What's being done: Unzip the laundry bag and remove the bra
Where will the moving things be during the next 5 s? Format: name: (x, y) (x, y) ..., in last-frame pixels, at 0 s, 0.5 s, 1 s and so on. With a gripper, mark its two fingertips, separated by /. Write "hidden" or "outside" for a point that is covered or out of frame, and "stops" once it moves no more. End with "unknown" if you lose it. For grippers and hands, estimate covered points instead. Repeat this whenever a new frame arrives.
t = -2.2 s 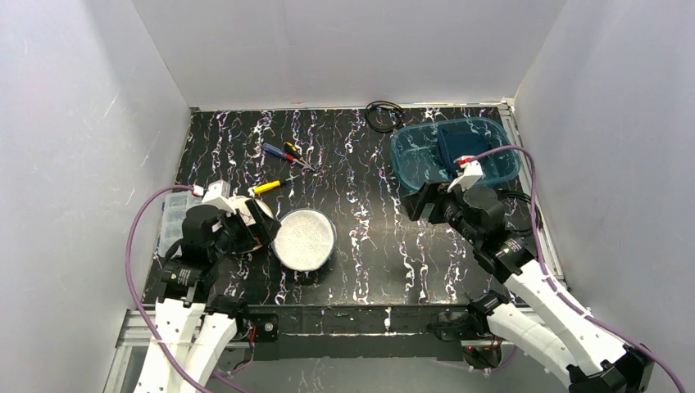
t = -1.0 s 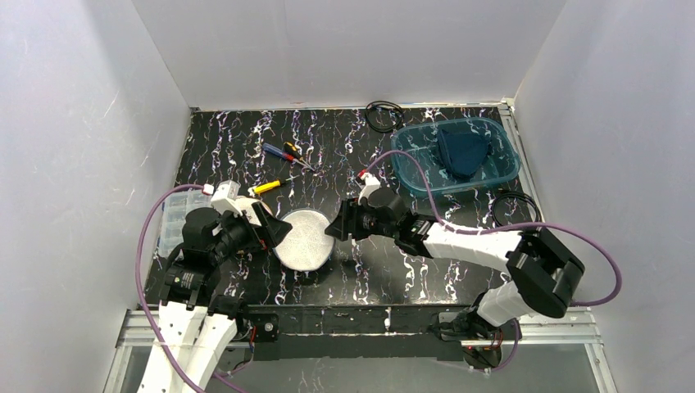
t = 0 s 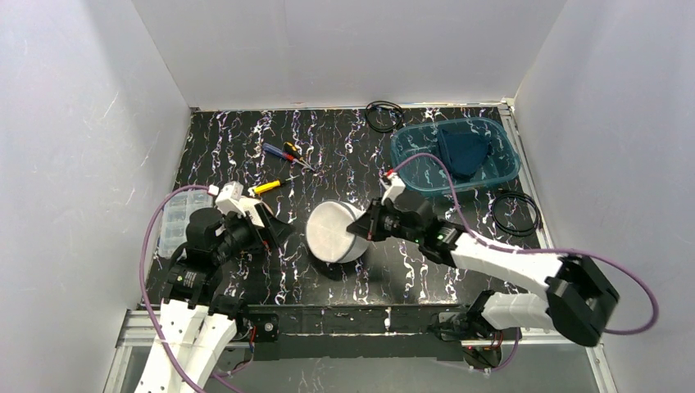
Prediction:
white round mesh laundry bag: (338, 231) (355, 244) (358, 243) (360, 244) (361, 244) (350, 241) (336, 236) (321, 232) (322, 225) stops
robot's left gripper: (273, 231)/(296, 227) (299, 250)/(316, 243) (325, 259)/(347, 253) (323, 251)/(346, 246) (334, 248)/(348, 246) (342, 247)/(344, 247) (325, 235)/(327, 234) (315, 225)/(317, 224) (319, 213)/(320, 211) stops
robot's right gripper: (348, 228)/(348, 228) (375, 243)/(377, 243) (384, 243)/(394, 246) (392, 246)/(398, 248) (390, 245)/(393, 246) (383, 248)/(399, 253) (390, 223)/(413, 221) (370, 235)/(383, 229) (348, 243)/(356, 236) (349, 234)/(356, 230) (345, 235)/(352, 232)

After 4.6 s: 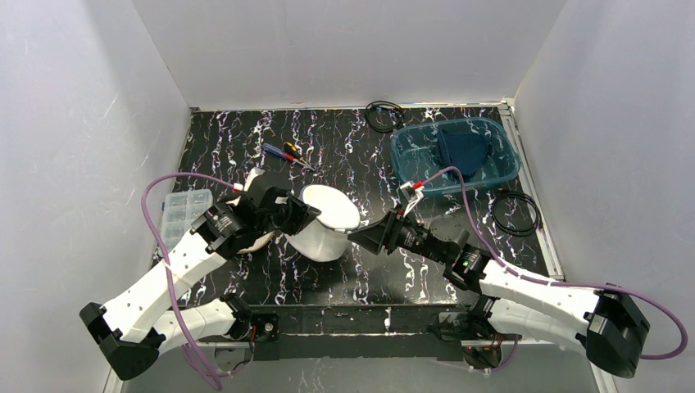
white round mesh laundry bag: (323, 223) (325, 221) (326, 220) (326, 219) (326, 218) (326, 218) (326, 218) (326, 218) (330, 219) (342, 221) (350, 227)
robot's left gripper: (317, 212)/(319, 211) (319, 211)/(320, 209) (320, 209)/(321, 207) (319, 207)/(320, 205) (318, 207)/(320, 205) (319, 207)/(320, 205) (319, 207)/(320, 205) (319, 207)/(320, 205) (321, 208)/(322, 206) (336, 212)/(337, 210) (341, 225)/(342, 224)
robot's right gripper: (348, 234)/(356, 230) (345, 235)/(351, 231) (345, 234)/(349, 230) (347, 233)/(349, 231) (348, 234)/(351, 231) (348, 232)/(351, 229) (348, 231)/(350, 229) (349, 231)/(350, 230) (355, 229)/(355, 229) (379, 232)/(379, 232) (385, 245)/(385, 245)

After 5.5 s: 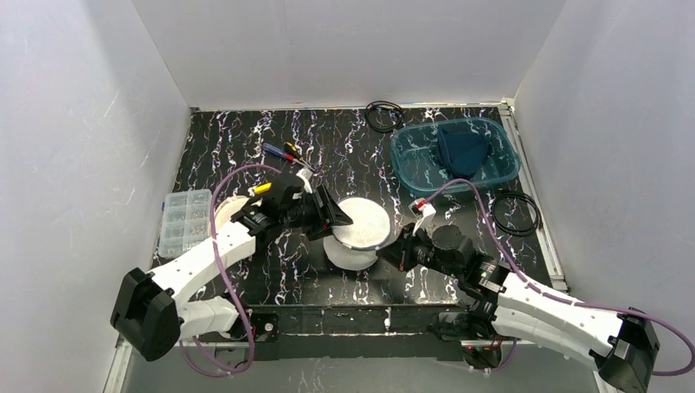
white round mesh laundry bag: (357, 233) (354, 235) (354, 236) (353, 239) (352, 240) (352, 239) (352, 239) (350, 240) (345, 238) (344, 241) (345, 245)
robot's left gripper: (337, 231)/(352, 222) (324, 256)/(342, 242) (329, 259)/(344, 244) (330, 249)/(335, 244) (332, 246)/(334, 244) (331, 242)/(333, 240) (330, 242)/(332, 240) (323, 245)/(341, 236) (319, 266)/(337, 253) (322, 265)/(339, 251) (328, 251)/(336, 245)
robot's right gripper: (377, 251)/(377, 251) (368, 254)/(368, 254) (354, 270)/(354, 270) (355, 267)/(355, 267) (360, 264)/(360, 264) (372, 259)/(372, 259) (380, 254)/(380, 254) (370, 260)/(370, 260) (352, 264)/(352, 264) stops

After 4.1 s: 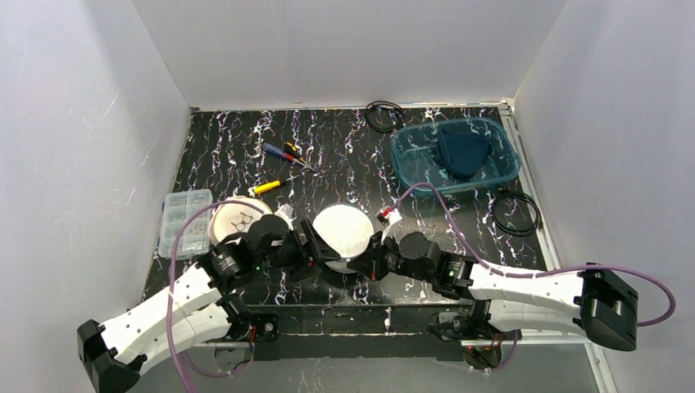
robot's left gripper: (322, 270)/(339, 256) (324, 259)/(340, 247) (329, 250)/(333, 247) (328, 245)/(329, 244) (338, 232)/(339, 231) (316, 244)/(337, 233) (315, 271)/(335, 257) (326, 262)/(342, 249) (332, 253)/(336, 251) (336, 247)/(337, 246) (336, 241)/(337, 240)
robot's right gripper: (347, 263)/(347, 263) (346, 264)/(346, 264) (352, 265)/(352, 265) (364, 262)/(364, 262) (374, 260)/(374, 260) (363, 263)/(363, 263) (349, 265)/(349, 265) (345, 267)/(345, 267) (350, 265)/(350, 265) (371, 260)/(371, 260) (374, 260)/(374, 260)

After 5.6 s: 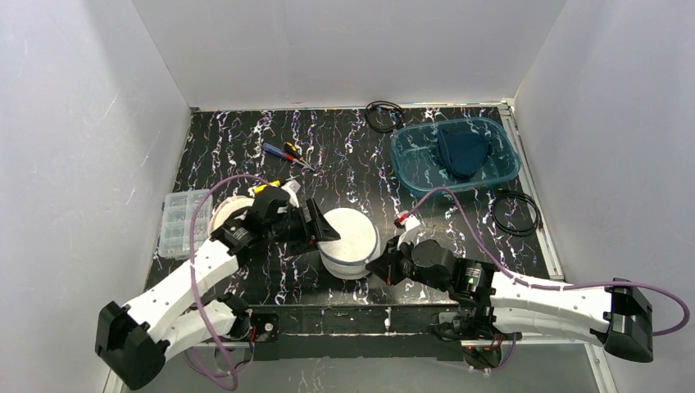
robot's left gripper: (321, 246)/(339, 237) (310, 268)/(328, 257) (320, 268)/(338, 257) (325, 263)/(334, 257) (329, 258)/(331, 257) (330, 254)/(332, 253) (335, 242)/(346, 238) (317, 261)/(336, 253) (318, 271)/(337, 260) (329, 261)/(336, 257) (330, 257)/(332, 256)
robot's right gripper: (367, 265)/(367, 265) (356, 268)/(356, 268) (341, 276)/(341, 276) (340, 278)/(340, 278) (349, 273)/(349, 273) (367, 269)/(367, 269) (367, 269)/(367, 269) (353, 274)/(353, 274) (340, 275)/(340, 275) (339, 274)/(339, 274) (351, 270)/(351, 270)

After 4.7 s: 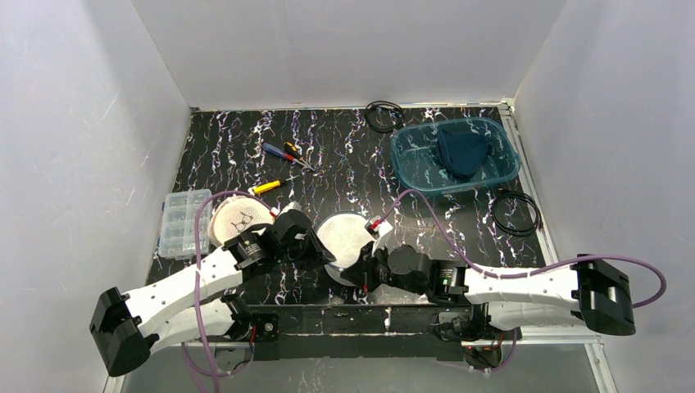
robot's left gripper: (330, 259)/(333, 257) (330, 254)/(332, 253) (335, 242)/(336, 241) (320, 250)/(336, 244) (320, 270)/(336, 262) (326, 264)/(338, 256) (331, 256)/(333, 254) (332, 248)/(333, 247) (326, 252)/(339, 246) (324, 267)/(341, 258) (324, 260)/(338, 253)
robot's right gripper: (341, 273)/(341, 273) (360, 267)/(360, 267) (369, 266)/(369, 266) (361, 271)/(361, 271) (343, 274)/(343, 274) (339, 273)/(339, 273) (342, 271)/(342, 271) (365, 267)/(365, 267) (369, 268)/(369, 268) (356, 270)/(356, 270) (350, 268)/(350, 268)

